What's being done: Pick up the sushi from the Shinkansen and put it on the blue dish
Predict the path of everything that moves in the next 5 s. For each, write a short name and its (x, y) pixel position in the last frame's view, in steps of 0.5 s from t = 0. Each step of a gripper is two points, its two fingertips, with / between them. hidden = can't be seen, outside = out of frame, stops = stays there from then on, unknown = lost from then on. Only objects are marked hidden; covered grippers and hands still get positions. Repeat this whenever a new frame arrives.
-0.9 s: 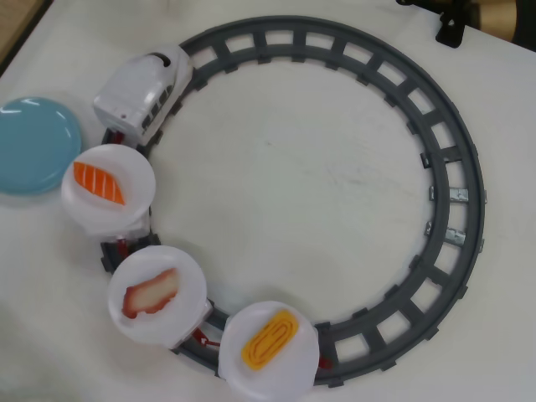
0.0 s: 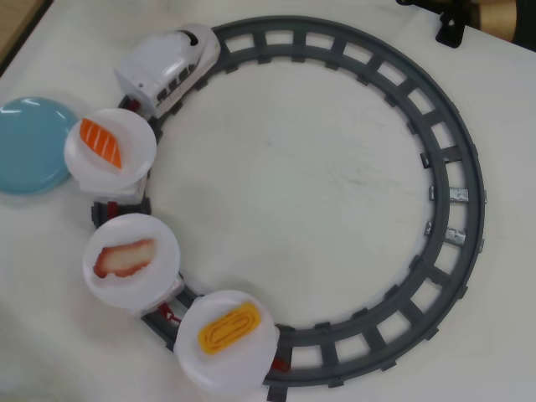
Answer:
red and white octopus sushi: (125, 258) (115, 238) (107, 216) (104, 194) (104, 171) hidden hidden hidden (2, 134) (30, 140) (16, 139)
orange salmon sushi: (100, 142) (105, 122) (113, 102) (123, 84) (136, 68) (150, 53) (165, 40) (181, 27) (199, 18) (218, 10) (237, 6)
yellow egg sushi: (229, 328) (208, 318) (188, 305) (171, 291) (156, 274) (144, 256) (134, 237) (124, 218) (119, 197) (116, 176) (117, 156)
white toy Shinkansen engine: (167, 69) (183, 58) (200, 48) (218, 40) (236, 34) (255, 29) (275, 27) (295, 24) (313, 26) (332, 29) (349, 35)
train car with white plate: (111, 155) (115, 136) (123, 117) (134, 101) (145, 85) (158, 71) (172, 58) (188, 45) (204, 35) (222, 27) (240, 21)
train car with white plate: (132, 262) (123, 243) (115, 223) (111, 204) (110, 183) (112, 163) (115, 144) (119, 125) (129, 107) (141, 90) (154, 76)
train car with white plate: (227, 342) (205, 332) (185, 319) (167, 305) (151, 288) (138, 270) (128, 250) (117, 231) (112, 210) (109, 189) (109, 168)
white robot gripper: outside outside outside (30, 134)/(45, 193) (80, 136)/(85, 179) outside outside outside outside (33, 127)/(35, 150) (10, 119)/(15, 152)

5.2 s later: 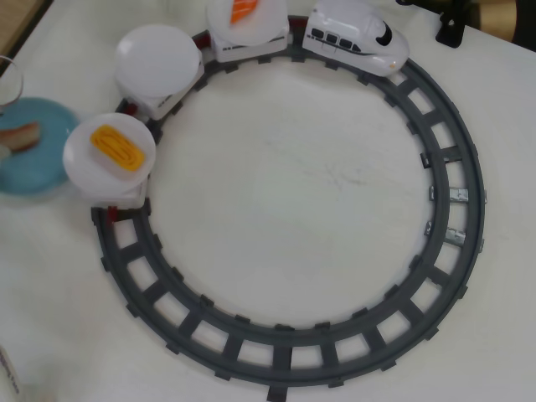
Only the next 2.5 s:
orange salmon sushi: (245, 4) (264, 1) (285, 0) (307, 0) (329, 2) (351, 5)
yellow egg sushi: (117, 148) (121, 128) (128, 110) (137, 92) (148, 76) (159, 61)
white toy Shinkansen engine: (356, 37) (372, 44) (388, 53) (404, 64) (417, 77) (430, 91)
train car with white plate: (248, 18) (267, 14) (287, 13) (306, 14) (325, 17) (345, 22)
train car with white plate: (159, 70) (173, 57) (189, 45) (207, 35) (226, 27) (244, 20)
train car with white plate: (110, 160) (114, 140) (121, 123) (131, 105) (143, 89) (156, 74)

